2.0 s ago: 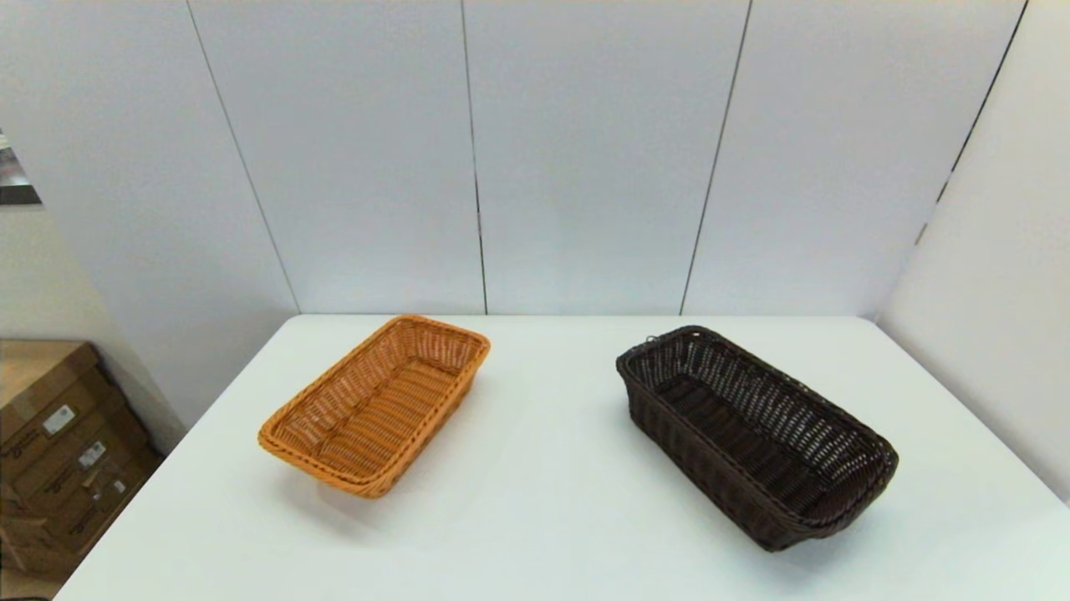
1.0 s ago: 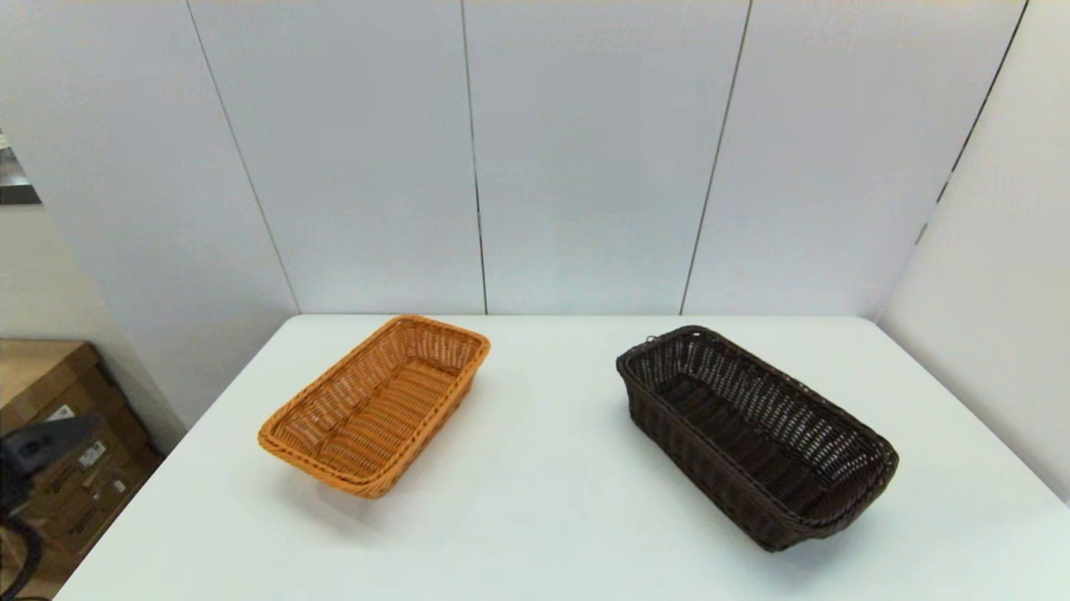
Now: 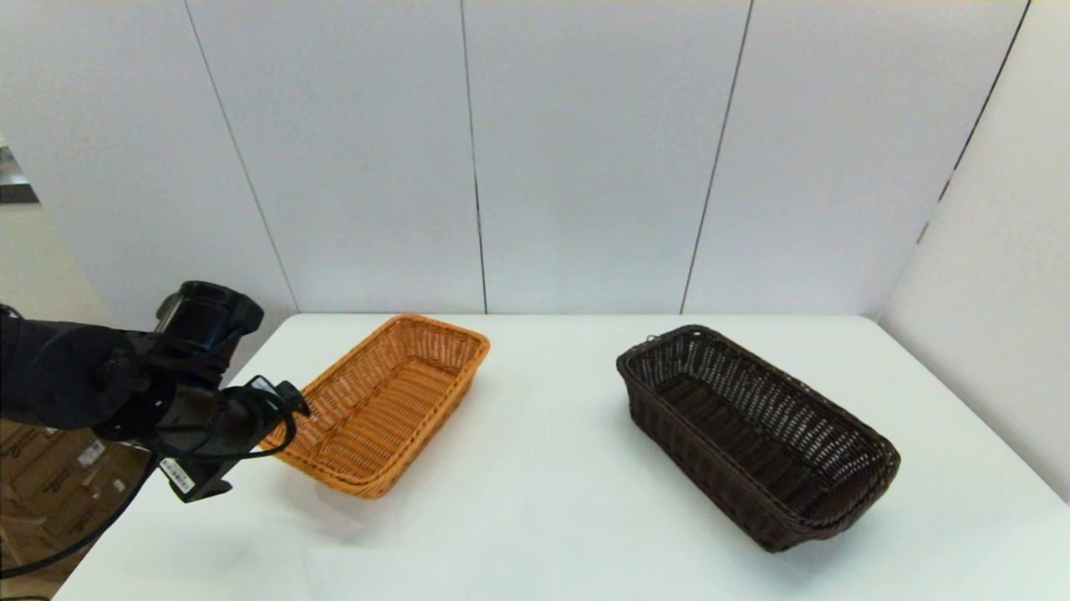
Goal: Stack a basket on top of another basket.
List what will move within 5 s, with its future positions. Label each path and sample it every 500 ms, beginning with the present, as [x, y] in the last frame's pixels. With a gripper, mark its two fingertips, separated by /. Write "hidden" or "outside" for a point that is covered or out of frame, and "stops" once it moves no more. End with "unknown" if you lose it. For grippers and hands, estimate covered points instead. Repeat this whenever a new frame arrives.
orange wicker basket: [378, 406] [378, 406] [378, 406] [378, 406] [390, 413] [380, 386] [390, 368] [425, 398] [457, 446] [493, 445] [530, 437]
robot's left gripper: [233, 484]/[303, 415] [270, 502]/[336, 437] [282, 515]/[345, 452] [300, 495]/[333, 462] [315, 477]/[323, 468] [295, 441]/[303, 431] [284, 407]/[292, 397] [318, 440]/[329, 434] [347, 452]/[358, 448] [389, 434]/[398, 431] [433, 438]/[442, 435]

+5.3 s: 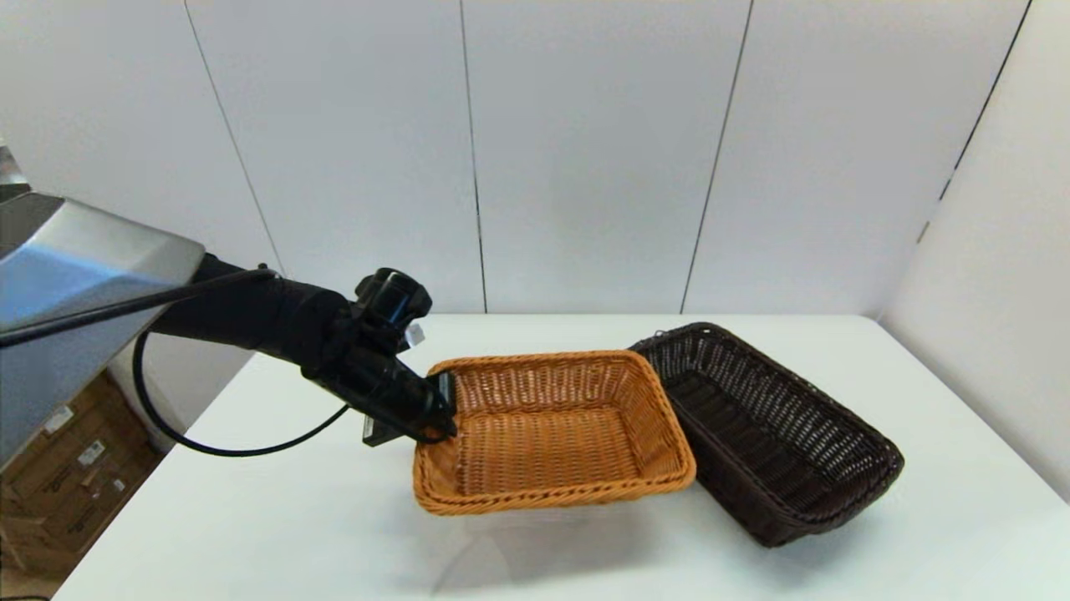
orange wicker basket: [550, 432] [559, 442] [565, 451] [556, 449] [570, 447] [572, 457] stops
robot's left gripper: [446, 437]/[455, 433] [461, 452]/[470, 449] [461, 461]/[471, 459] [448, 460]/[458, 457] [467, 460]/[476, 457] [466, 468]/[475, 465] [464, 471]/[474, 468] [467, 469]/[476, 466] [462, 473]/[483, 466] [446, 469]/[497, 452] [417, 434]/[479, 408]

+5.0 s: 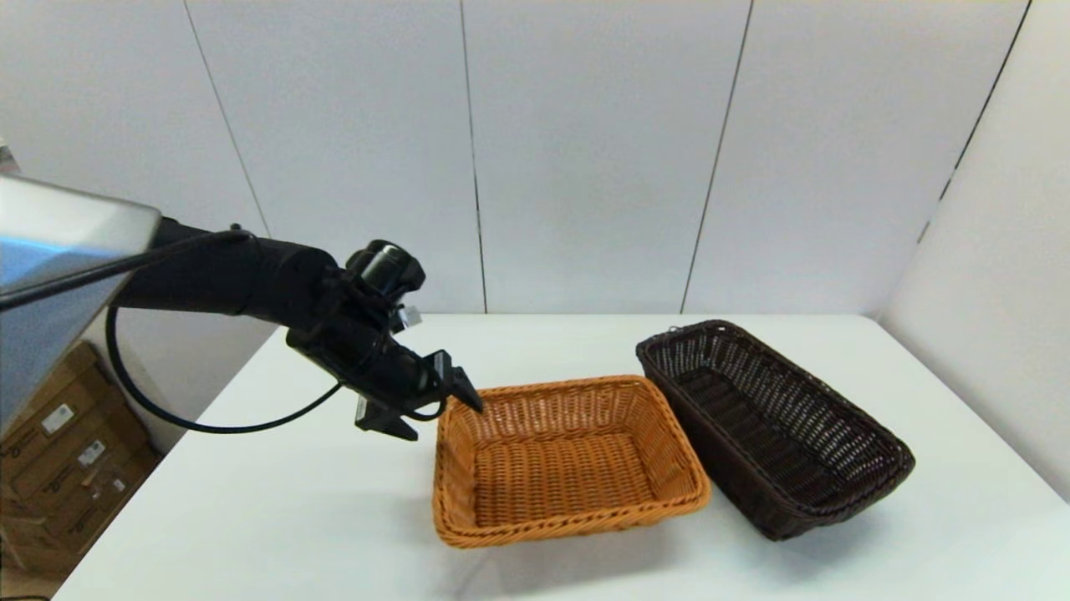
robot's left gripper: [417, 434]/[479, 408] [341, 400]/[408, 365] [241, 424]/[321, 380] [130, 518]/[223, 468] outside outside outside outside outside stops

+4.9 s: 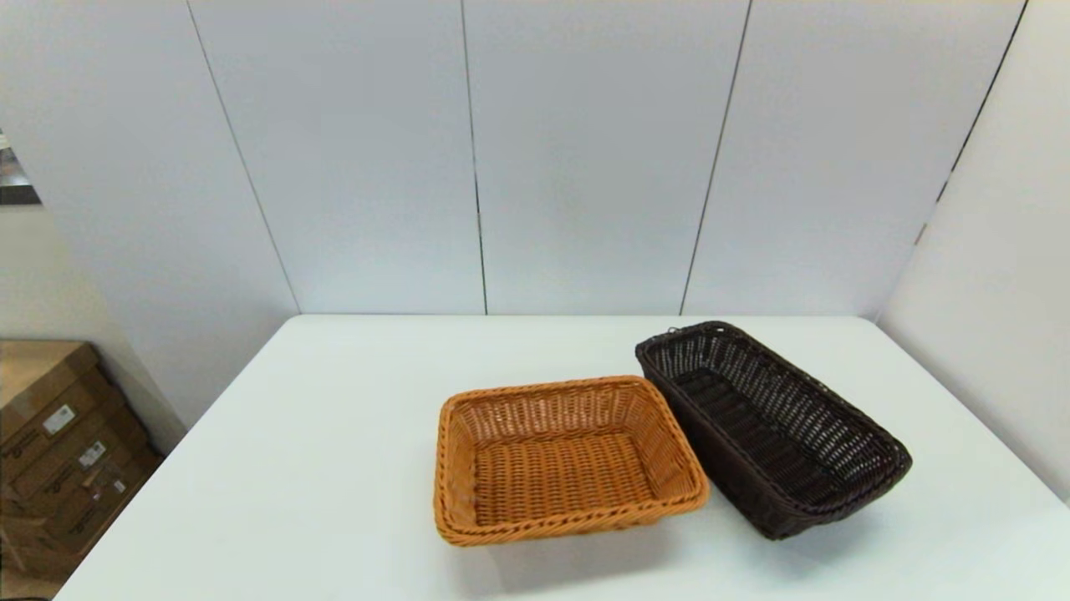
robot's right gripper: outside [1055, 474]/outside [904, 461]/[1033, 530] [845, 463]/[960, 534] [838, 467]/[940, 537] [822, 481]/[916, 551] [821, 492]/[916, 562] [813, 496]/[906, 567] [828, 511]/[877, 549] [831, 514]/[844, 525] [844, 494]/[855, 504]

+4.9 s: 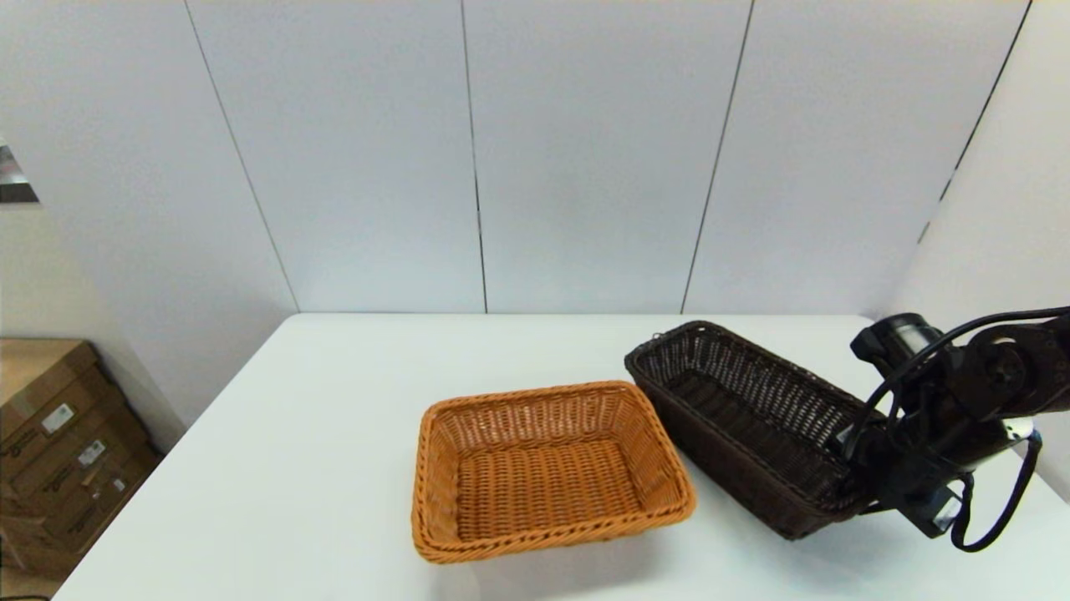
dark brown wicker basket: [772, 427] [784, 422] [796, 415] [808, 391] [831, 347] [811, 340] [745, 373] [673, 400] [619, 415] [583, 422] [548, 429]
robot's right gripper: [842, 502]/[853, 513] [850, 484]/[860, 495] [855, 474]/[865, 485] [871, 457]/[880, 469] [910, 416]/[918, 429] [913, 414]/[922, 428] [866, 439]/[877, 451] [805, 448]/[816, 456] [736, 441]/[746, 447] [696, 428]/[705, 432] [658, 423]/[667, 426]

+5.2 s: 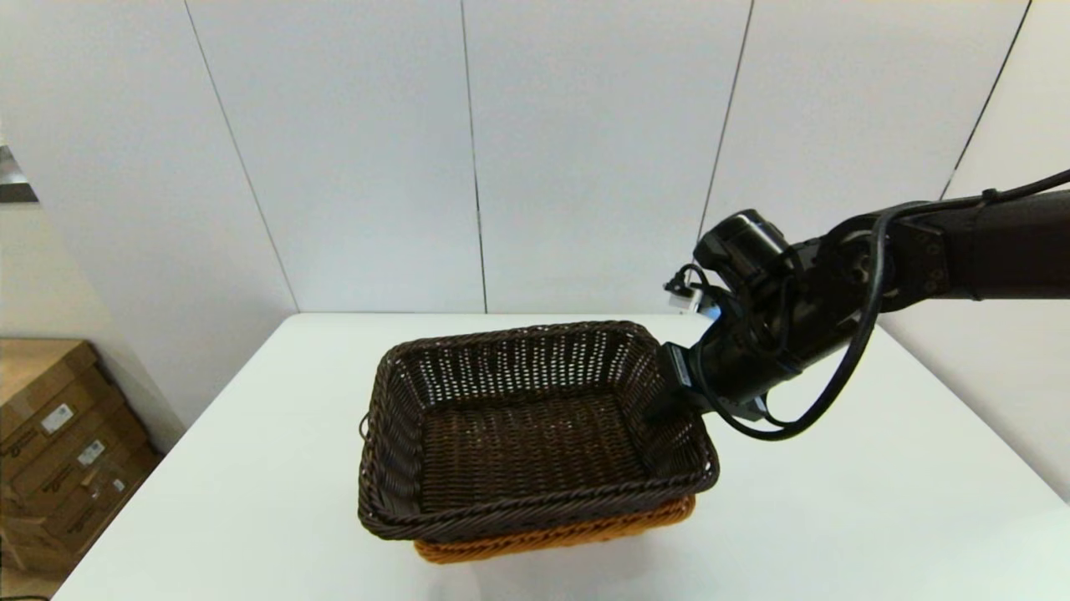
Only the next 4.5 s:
dark brown wicker basket: [533, 432] [530, 448] [532, 443] [542, 437] [549, 439] [549, 446] stops

